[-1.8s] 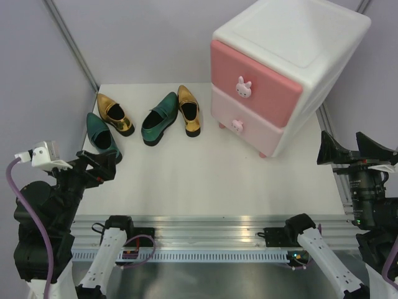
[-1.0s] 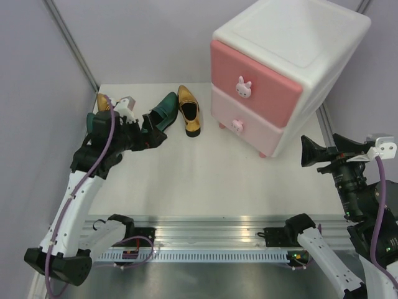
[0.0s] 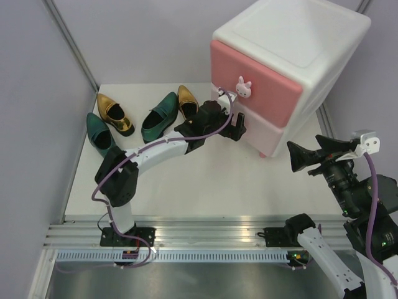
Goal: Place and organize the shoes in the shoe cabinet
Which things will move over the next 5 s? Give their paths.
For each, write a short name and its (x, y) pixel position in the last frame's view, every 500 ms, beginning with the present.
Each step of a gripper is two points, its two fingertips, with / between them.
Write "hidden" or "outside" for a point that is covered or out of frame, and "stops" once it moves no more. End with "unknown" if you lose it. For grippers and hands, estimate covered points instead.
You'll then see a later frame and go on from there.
light pink drawer: (261, 103) (261, 103) (259, 105) (252, 113) (239, 126) (229, 136) (225, 140) (223, 142) stops
robot's left gripper: (228, 121)/(245, 130) (234, 121)/(247, 129) (234, 123)/(245, 129) (225, 131)/(236, 138) (210, 146)/(221, 152) (199, 156)/(210, 163) (196, 160)/(206, 167) (190, 165)/(204, 173) (185, 168)/(202, 180) (167, 148)/(188, 157) (141, 120)/(165, 114)
robot's right gripper: (289, 141)/(316, 134) (290, 144)/(317, 138) (290, 145)/(317, 139) (292, 144)/(319, 139) (292, 142)/(319, 138) (291, 142)/(319, 138) (292, 143)/(320, 140) (293, 144)/(320, 141) (295, 145)/(323, 141) (296, 145)/(324, 141) (288, 150)/(314, 142)

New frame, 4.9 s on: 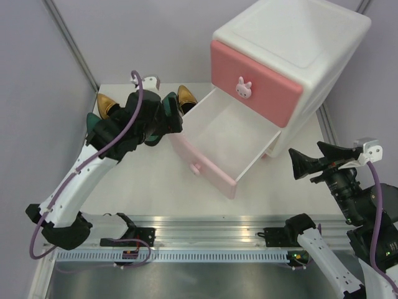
green loafer: (103, 139) (103, 139) (103, 139) (103, 139) (102, 141) (101, 142) (97, 126) (112, 111) (162, 100) (202, 108) (217, 117)
robot's left gripper: (156, 122)/(180, 120) (107, 135)/(126, 121) (94, 157)/(106, 142) (96, 152)/(104, 141) (95, 151)/(100, 146) (98, 149)/(98, 149) (89, 139)/(89, 139) (101, 123)/(101, 123) (152, 117)/(152, 117) (191, 121)/(191, 121) (205, 131)/(205, 131)
robot's right gripper: (291, 148)/(318, 141) (280, 160)/(303, 149) (280, 166)/(303, 155) (275, 165)/(298, 154) (271, 162)/(294, 152) (270, 161)/(292, 151) (271, 161)/(293, 151) (272, 161)/(294, 150) (273, 160)/(295, 149) (274, 161)/(297, 150) (278, 162)/(302, 151)

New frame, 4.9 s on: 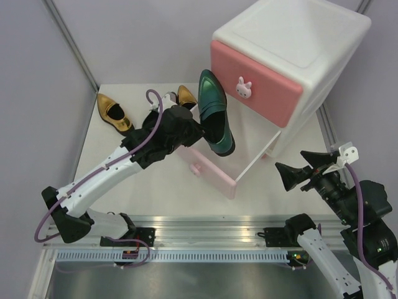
green loafer: (216, 113) (219, 126) (224, 131) (228, 132) (221, 126) (215, 124) (216, 125) (218, 126) (219, 127) stops
robot's left gripper: (205, 128)/(205, 128) (209, 139)/(209, 139) (213, 143)/(213, 143) (217, 142)/(217, 142) (210, 128)/(210, 128) (200, 124)/(200, 124) (201, 123)/(201, 123) (204, 125)/(204, 125) (206, 126)/(207, 126) (206, 123)/(212, 124) (200, 113)/(215, 114)

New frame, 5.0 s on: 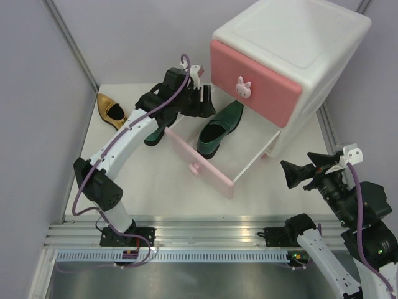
green loafer: (160, 119) (160, 119) (160, 119) (160, 119) (160, 119) (160, 119) (160, 119) (160, 119) (160, 118) (157, 111) (150, 101)
robot's left gripper: (199, 111)/(214, 113) (156, 96)/(177, 94) (137, 111)/(156, 106) (139, 112)/(152, 109) (143, 114)/(155, 112) (142, 111)/(154, 108) (141, 115)/(154, 113) (147, 124)/(156, 122) (149, 121)/(154, 120) (153, 123)/(154, 123) (153, 125)/(153, 125)
robot's right gripper: (283, 160)/(308, 152) (281, 158)/(306, 150) (279, 156)/(304, 148) (274, 153)/(298, 146) (271, 149)/(296, 143) stops

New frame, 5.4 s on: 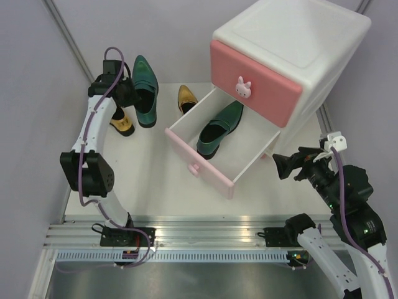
green loafer: (145, 92) (138, 81) (170, 92) (201, 111) (208, 116) (216, 121) (223, 126) (230, 132) (235, 138) (238, 143) (241, 144)
robot's left gripper: (138, 103)/(138, 103) (128, 92)/(128, 92) (164, 105)/(164, 105) (196, 127)/(196, 127) (205, 130)/(205, 130) (210, 134)/(210, 134) (217, 144)/(217, 144) (223, 144)/(223, 144) (223, 145)/(223, 145) (227, 149)/(227, 149) (229, 148)/(229, 148)
robot's right gripper: (274, 154)/(298, 147) (278, 159)/(301, 150) (278, 162)/(301, 152) (280, 164)/(303, 155) (283, 168)/(306, 160) (287, 169)/(310, 161) (287, 171)/(310, 164) (287, 173)/(311, 165) (288, 172)/(311, 165) (285, 169)/(308, 163) (283, 166)/(306, 160)

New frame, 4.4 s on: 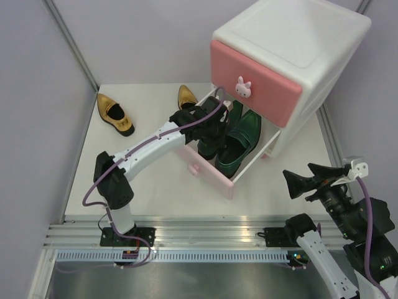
robot's left gripper: (226, 148)/(226, 148) (229, 148)/(229, 148) (228, 151)/(228, 151) (231, 147)/(232, 147) (230, 143)/(237, 144) (226, 133)/(242, 135) (208, 126)/(224, 130) (168, 147)/(188, 156) (177, 170)/(193, 179) (191, 167)/(201, 173) (193, 165)/(203, 172)
robot's right gripper: (285, 170)/(308, 163) (283, 166)/(306, 160) (281, 165)/(304, 159) (281, 164)/(304, 158) (280, 163)/(303, 157) (280, 162)/(303, 156) (279, 161)/(303, 155) (278, 154)/(302, 147) (277, 149)/(301, 142) stops

